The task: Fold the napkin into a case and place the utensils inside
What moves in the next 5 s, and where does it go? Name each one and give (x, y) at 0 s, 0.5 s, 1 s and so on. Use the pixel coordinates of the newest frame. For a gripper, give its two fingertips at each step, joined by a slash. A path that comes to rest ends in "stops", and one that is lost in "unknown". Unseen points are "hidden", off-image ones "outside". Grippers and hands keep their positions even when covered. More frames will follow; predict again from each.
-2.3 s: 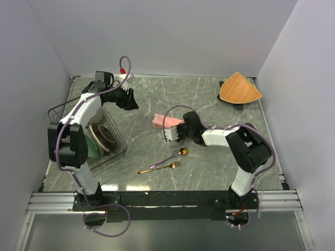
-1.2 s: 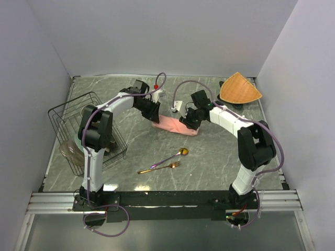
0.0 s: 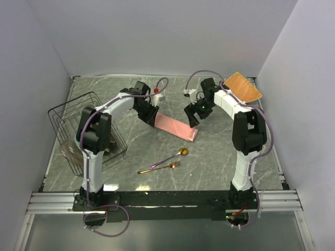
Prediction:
pink folded napkin: (175, 127) (171, 126) (168, 126) stops
gold fork: (161, 168) (161, 168) (161, 168) (161, 168) (161, 168) (161, 168) (161, 168) (161, 168) (162, 168) (162, 168) (166, 163)
robot's left gripper: (152, 125)/(154, 126) (156, 116)/(160, 118) (143, 103)/(148, 105) (141, 118)/(145, 122) (155, 162)/(155, 169) (165, 163)/(166, 167) (167, 167)/(167, 171) (167, 167)/(167, 171) (168, 166)/(169, 171) (166, 167)/(167, 171) (168, 166)/(168, 166)
robot's right gripper: (191, 127)/(200, 119) (184, 136)/(192, 129) (168, 145)/(175, 138) (185, 140)/(191, 129) (195, 145)/(205, 135) (200, 141)/(212, 133) (205, 141)/(218, 133) stops

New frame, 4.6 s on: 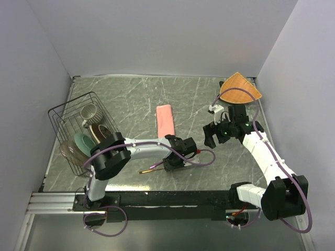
pink folded napkin: (166, 125) (166, 125) (166, 125) (166, 125) (166, 125) (166, 126) (164, 131) stops
gold fork: (162, 168) (168, 161) (156, 90) (158, 98) (160, 106) (160, 113) (158, 120) (158, 125) (158, 130) stops
robot's left gripper: (166, 168)/(167, 169) (170, 159)/(170, 159) (156, 83)/(156, 83) (158, 92)/(158, 92) (161, 100)/(161, 100) (161, 110)/(161, 110) (160, 116)/(160, 116) (158, 123)/(158, 123) (158, 129)/(161, 129) (158, 113)/(164, 114) (173, 150)/(176, 156)
robot's right gripper: (205, 143)/(217, 135) (206, 141)/(219, 133) (205, 140)/(218, 133) (205, 139)/(218, 133) (204, 136)/(217, 131) (205, 137)/(217, 131) (205, 137)/(218, 132) (205, 137)/(218, 132) (205, 138)/(218, 131) (205, 138)/(218, 131) (206, 140)/(218, 134)

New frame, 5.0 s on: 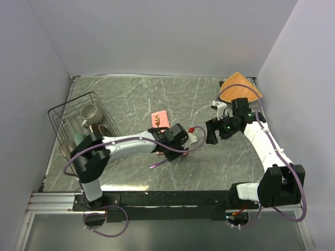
iridescent spoon: (171, 157) (172, 158) (195, 136) (196, 97) (196, 90) (197, 87) (199, 87) (196, 90) (194, 93) (184, 85) (164, 95)
robot's left gripper: (172, 152)/(175, 158) (178, 155)/(180, 158) (201, 132)/(201, 132) (199, 88)/(199, 88) (199, 87)/(199, 87) (178, 64)/(183, 65) (190, 84)/(194, 86) (194, 90)/(198, 91) (195, 88)/(196, 88) (189, 83)/(189, 83) (164, 93)/(164, 93)
robot's right gripper: (207, 142)/(219, 135) (215, 140)/(227, 137) (216, 128)/(227, 126) (192, 118)/(197, 110) (186, 110)/(186, 110) (196, 92)/(196, 92) (198, 101)/(198, 101) (193, 105)/(193, 105) (193, 107)/(193, 107) (186, 113)/(201, 106) (196, 114)/(212, 108)

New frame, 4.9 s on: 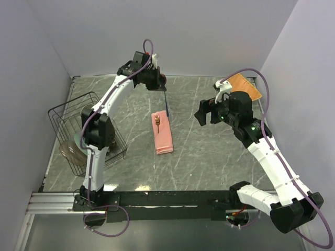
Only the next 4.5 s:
iridescent spoon: (165, 94) (160, 103) (160, 107) (161, 113) (162, 119) (163, 124) (165, 128) (165, 130) stops
robot's left gripper: (166, 90)/(166, 90) (160, 100)/(160, 100) (160, 104)/(160, 104) (161, 110)/(161, 110) (164, 116)/(164, 116) (165, 121)/(165, 121) (166, 126)/(166, 126) (163, 122)/(167, 121) (138, 77)/(154, 76) (109, 106)/(126, 106)
robot's right gripper: (195, 114)/(211, 108) (194, 115)/(210, 109) (193, 112)/(209, 107) (193, 111)/(209, 106) (193, 112)/(209, 106) (194, 111)/(210, 106) (195, 112)/(210, 106) (195, 113)/(210, 107) (199, 101)/(215, 98) (212, 119)/(227, 120)

